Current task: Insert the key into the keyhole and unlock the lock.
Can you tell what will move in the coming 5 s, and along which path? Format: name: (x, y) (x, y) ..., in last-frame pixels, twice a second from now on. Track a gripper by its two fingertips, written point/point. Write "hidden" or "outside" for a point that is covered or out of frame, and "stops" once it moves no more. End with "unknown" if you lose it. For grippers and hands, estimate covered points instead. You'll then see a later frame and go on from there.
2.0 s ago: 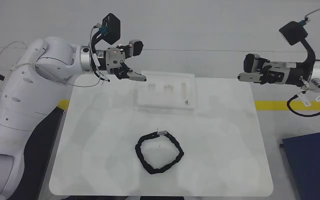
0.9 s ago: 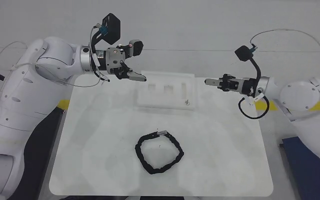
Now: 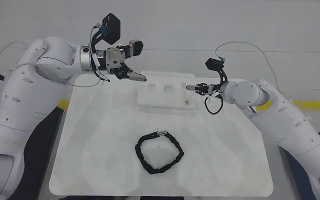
robot's right gripper: (186, 87)/(208, 90) (175, 98)/(199, 99) (173, 102)/(197, 100) (173, 102)/(197, 100) (170, 103)/(194, 101) (178, 102)/(189, 100) (183, 102)/(190, 101) (184, 102)/(187, 102) (186, 100)/(186, 100) (185, 99)/(186, 99) (183, 103)/(183, 103)

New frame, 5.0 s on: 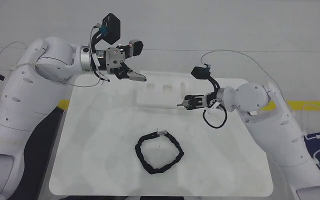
small metal key: (182, 105) (187, 101) (191, 97) stops
robot's left gripper: (142, 46)/(145, 81) (142, 46)/(145, 81) (142, 46)/(145, 81) (145, 49)/(149, 84) (153, 88)/(155, 120) (155, 110)/(156, 140) (159, 117)/(159, 146) (159, 120)/(159, 147) (160, 127)/(160, 141) (162, 129)/(161, 140) (163, 132)/(163, 134)
robot's right gripper: (183, 103)/(183, 103) (189, 100)/(189, 100) (194, 96)/(194, 95) stops

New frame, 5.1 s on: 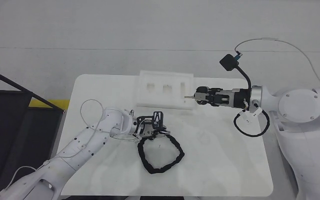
small metal key: (191, 97) (191, 97) (191, 101) (190, 109) (190, 114) (190, 114) (194, 121) (195, 125) (195, 126) (193, 132) (189, 142)
black chain lock: (161, 151) (163, 148) (170, 135) (173, 132) (173, 131) (172, 131) (168, 131) (168, 131) (169, 131) (170, 132) (172, 136)
robot's left gripper: (165, 131)/(165, 133) (174, 129)/(174, 131) (182, 121)/(181, 124) (185, 119)/(185, 122) (182, 121)/(181, 123) (181, 120)/(181, 122) (175, 118)/(175, 121) (175, 122)/(175, 124) (177, 122)/(176, 124) (176, 120)/(176, 123) (182, 130)/(181, 133)
robot's right gripper: (194, 96)/(194, 95) (194, 96)/(194, 95) (194, 96)/(194, 95) (190, 109)/(191, 109) (192, 112)/(193, 112) (192, 112)/(192, 112) (198, 117)/(198, 117) (195, 127)/(196, 127) (195, 124)/(195, 124) (195, 136)/(195, 136) (191, 140)/(191, 140)

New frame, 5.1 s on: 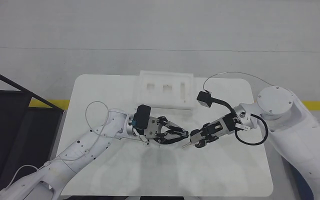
small metal key: (188, 144) (185, 145) (183, 144) (186, 134) (188, 126) (189, 126) (188, 125) (187, 125) (185, 125) (184, 124) (183, 122)
black chain lock: (173, 136) (174, 136) (177, 138) (178, 137) (179, 136) (178, 136) (178, 136) (178, 136) (177, 136) stops
robot's left gripper: (182, 130)/(182, 133) (184, 132)/(184, 134) (184, 133)/(183, 135) (182, 130)/(182, 133) (180, 126)/(179, 128) (181, 125)/(181, 128) (181, 126)/(181, 128) (181, 127)/(181, 129) (181, 126)/(180, 129) (181, 125)/(180, 128) (177, 123)/(176, 125)
robot's right gripper: (190, 141)/(190, 141) (186, 142)/(187, 142) (184, 142)/(184, 142) (185, 140)/(185, 140) (189, 126)/(189, 126) (190, 125)/(191, 125) (189, 124)/(190, 124) (189, 125)/(189, 125) (188, 124)/(188, 124) (184, 124)/(186, 124) (177, 122)/(199, 112)

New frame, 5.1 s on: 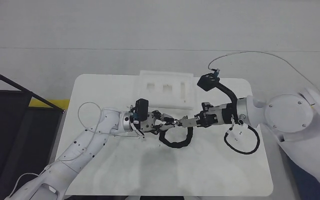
small metal key: (182, 121) (179, 115) (181, 115) (185, 116) (188, 116) (189, 117) (187, 118) (187, 119) (187, 121) (186, 124) (185, 127)
black chain lock: (176, 134) (172, 132) (171, 132) (172, 133) (173, 133) (174, 134) (173, 134) (173, 134) (172, 135) (172, 137) (171, 139)
robot's left gripper: (175, 121)/(175, 123) (171, 117)/(171, 119) (172, 117)/(172, 119) (177, 120)/(177, 122) (179, 121)/(179, 123) (180, 121)/(180, 123) (180, 121)/(180, 123) (180, 120)/(180, 122) (178, 122)/(178, 124) (178, 127)/(178, 130) (178, 130)/(178, 132)
robot's right gripper: (181, 125)/(200, 111) (194, 144)/(203, 120) (193, 143)/(202, 113) (194, 147)/(197, 108) (191, 153)/(192, 111) (190, 154)/(190, 113) (189, 155)/(188, 114) (189, 152)/(189, 110) (194, 140)/(192, 106) (187, 134)/(186, 113) (185, 130)/(185, 126)

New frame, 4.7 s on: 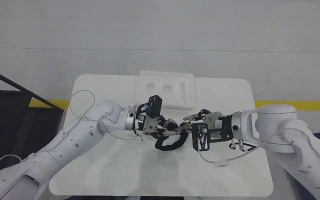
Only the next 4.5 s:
small metal key: (186, 126) (185, 128) (183, 126) (180, 125) (173, 118) (175, 122) (177, 121) (178, 119) stops
robot's left gripper: (178, 129)/(178, 131) (178, 130)/(178, 133) (178, 127)/(178, 130) (174, 126)/(174, 129) (163, 116)/(163, 118) (166, 114)/(166, 123) (163, 85)/(165, 118) (152, 62)/(154, 99) stops
robot's right gripper: (186, 131)/(185, 117) (183, 129)/(183, 129) (180, 126)/(180, 125) (182, 126)/(183, 114) (197, 136)/(203, 97) (198, 136)/(204, 99) (196, 126)/(200, 90) (198, 106)/(204, 73) (199, 100)/(206, 69) (199, 100)/(206, 69)

